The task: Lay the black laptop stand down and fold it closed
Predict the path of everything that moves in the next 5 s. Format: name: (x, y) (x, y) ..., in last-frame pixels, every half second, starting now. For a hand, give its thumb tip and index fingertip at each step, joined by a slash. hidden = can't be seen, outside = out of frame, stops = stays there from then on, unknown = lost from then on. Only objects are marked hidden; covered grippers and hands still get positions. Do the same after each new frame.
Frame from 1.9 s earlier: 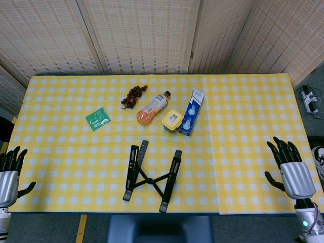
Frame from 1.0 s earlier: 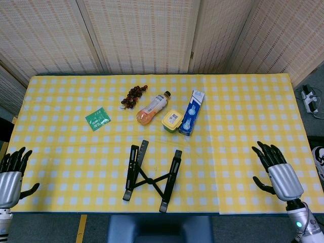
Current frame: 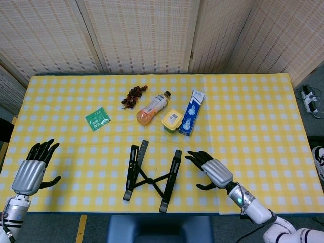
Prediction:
black folding laptop stand: (151, 175) (151, 175) (148, 174) (142, 170) (142, 172) (142, 174) (142, 175) (142, 175) (145, 177) (147, 178) (147, 178)
left robot hand: (61, 177)/(59, 144) (58, 179)/(55, 145) (57, 179)/(55, 146) (60, 180)/(59, 146) (77, 184)/(78, 150) (105, 189)/(109, 155) (113, 195)/(119, 162) (116, 196)/(120, 176) (118, 190)/(121, 171) (118, 192)/(122, 172) (119, 194)/(124, 175)
right robot hand: (197, 185)/(185, 157) (177, 184)/(167, 155) (161, 178)/(152, 147) (153, 171)/(144, 140) (162, 189)/(145, 155) (163, 201)/(149, 168) (163, 208)/(147, 174) (162, 213)/(144, 180) (162, 221)/(144, 187) (164, 221)/(147, 186) (160, 214)/(149, 184)

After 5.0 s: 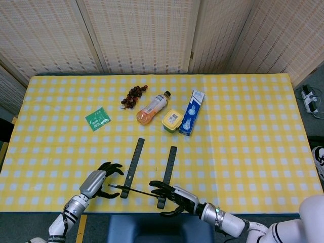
left robot hand: (119, 194)/(124, 175) (120, 195)/(125, 176) (122, 194)/(125, 180) (124, 194)/(126, 184) (124, 193)/(126, 185) (125, 192)/(125, 185) (126, 191)/(125, 185) (125, 190)/(124, 185) (126, 192)/(125, 184) (120, 188)/(126, 168) (115, 184)/(120, 163)
right robot hand: (160, 214)/(149, 184) (161, 211)/(150, 183) (161, 210)/(149, 176) (160, 208)/(149, 172) (161, 208)/(150, 172) (161, 209)/(150, 173) (163, 209)/(152, 173) (163, 209)/(151, 173) (160, 209)/(148, 173) (160, 207)/(150, 172) (157, 198)/(150, 162)

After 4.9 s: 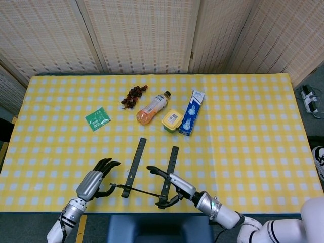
black folding laptop stand: (148, 178) (149, 173) stops
left robot hand: (115, 185)/(120, 164) (113, 181)/(118, 159) (112, 170)/(120, 148) (118, 164)/(131, 138) (130, 162)/(144, 137) (134, 160)/(147, 134) (134, 160)/(146, 134) (134, 161)/(146, 135) (138, 164)/(149, 138) (136, 163)/(147, 134) (128, 157)/(136, 127)
right robot hand: (155, 204)/(147, 168) (163, 174)/(163, 139) (183, 164)/(187, 126) (181, 177)/(173, 155) (177, 182)/(170, 166) (178, 184)/(168, 171) (175, 184)/(164, 172) (171, 183)/(159, 172) (165, 182)/(153, 170) (162, 181)/(149, 168) (163, 186)/(140, 171)

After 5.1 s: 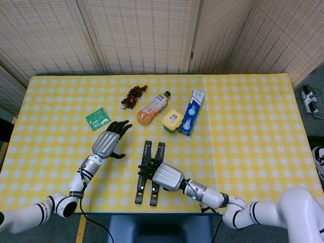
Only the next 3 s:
left robot hand: (125, 155)/(132, 125) (119, 154)/(125, 124) (118, 154)/(123, 124) (118, 154)/(122, 123) (115, 152)/(119, 121) (96, 148)/(97, 117) (75, 145)/(72, 114)
right robot hand: (164, 188)/(138, 173) (154, 187)/(134, 176) (154, 187)/(135, 177) (154, 186)/(137, 177) (156, 181)/(138, 170) (183, 169)/(166, 149) (217, 160)/(206, 132)

